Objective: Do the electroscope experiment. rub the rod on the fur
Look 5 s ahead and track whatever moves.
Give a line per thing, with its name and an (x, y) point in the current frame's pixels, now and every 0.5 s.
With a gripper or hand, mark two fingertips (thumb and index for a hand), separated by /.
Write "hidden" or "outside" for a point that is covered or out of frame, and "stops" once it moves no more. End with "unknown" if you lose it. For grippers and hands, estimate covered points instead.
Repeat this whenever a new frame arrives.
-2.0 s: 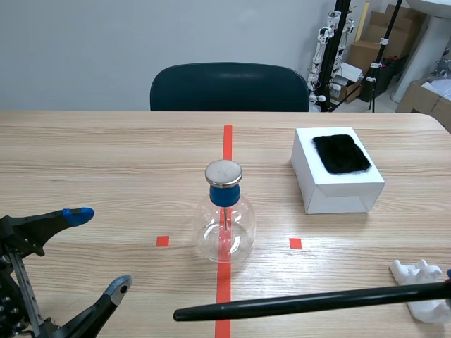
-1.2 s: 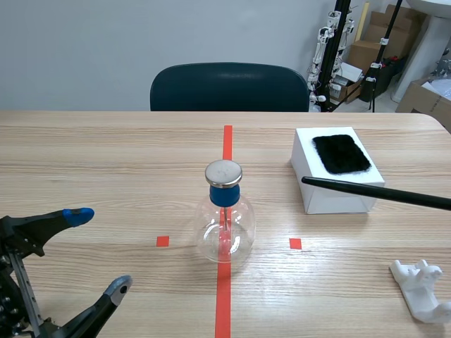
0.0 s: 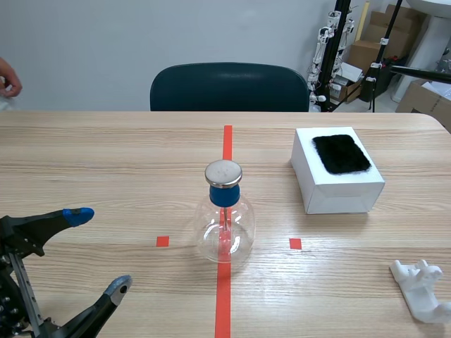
black rubber rod: (447, 78) (410, 116) (395, 139) (395, 145) (392, 147) (394, 149) stops
right gripper: outside (448, 131)/(445, 141) (445, 136)/(442, 146) (444, 142)/(440, 152) (444, 146)/(440, 155) (446, 148)/(441, 157) (447, 149)/(443, 159) stops
human hand on the left: outside outside (28, 87)/(23, 92) (66, 78)/(60, 83) (129, 63)/(123, 69) (175, 47)/(171, 52) (198, 37)/(193, 41) (137, 52)/(132, 56) (80, 56)/(77, 61) outside outside
human hand on the right: (2, 90)/(7, 96) (64, 83)/(70, 88) (130, 72)/(136, 75) (194, 60)/(199, 62) (254, 46)/(259, 50) (287, 40)/(290, 45) (301, 37)/(303, 43) (267, 43)/(270, 48) (213, 58)/(217, 62) (133, 64)/(136, 69) (89, 80)/(97, 84)

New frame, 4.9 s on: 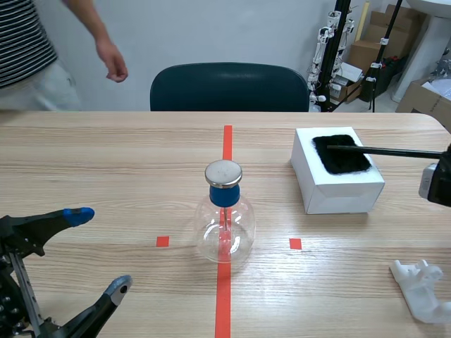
black rubber rod: (394, 151) (396, 152) (409, 153) (407, 147) (402, 136) (404, 173) (407, 212) stops
human hand on the right: (109, 77)/(116, 81) (13, 94)/(20, 96) outside outside outside outside outside outside outside outside outside

